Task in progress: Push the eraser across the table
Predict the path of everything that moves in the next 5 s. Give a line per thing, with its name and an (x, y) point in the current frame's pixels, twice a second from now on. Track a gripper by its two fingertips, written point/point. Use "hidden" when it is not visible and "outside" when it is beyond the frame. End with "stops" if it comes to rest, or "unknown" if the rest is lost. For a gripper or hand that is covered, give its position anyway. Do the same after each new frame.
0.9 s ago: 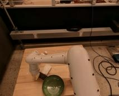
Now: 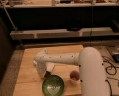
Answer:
robot's right gripper: (41, 76)/(41, 76) (43, 75)/(43, 74) (46, 73)/(45, 73) (44, 71)/(43, 71) (42, 67)/(41, 67) (42, 65)/(41, 65) (39, 66)/(38, 66) (38, 68)/(37, 68) (41, 68)/(38, 68) (42, 68)/(41, 68) (38, 67)/(37, 67)

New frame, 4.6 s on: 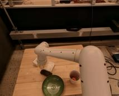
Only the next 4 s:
black eraser: (46, 73) (46, 73) (46, 73) (47, 73) (49, 73) (50, 73) (53, 73) (57, 74) (57, 74)
white rectangular block: (51, 67) (51, 67) (51, 67) (51, 67) (51, 67) (52, 67) (53, 66) (54, 66) (54, 66)
robot's right gripper: (42, 68)/(41, 68) (38, 67)/(37, 67) (37, 70)/(36, 70) (38, 71)/(37, 71) (39, 72)/(38, 72) (41, 73)/(40, 73) (44, 73)/(43, 73) (48, 74)/(47, 73) (52, 74)/(51, 74)

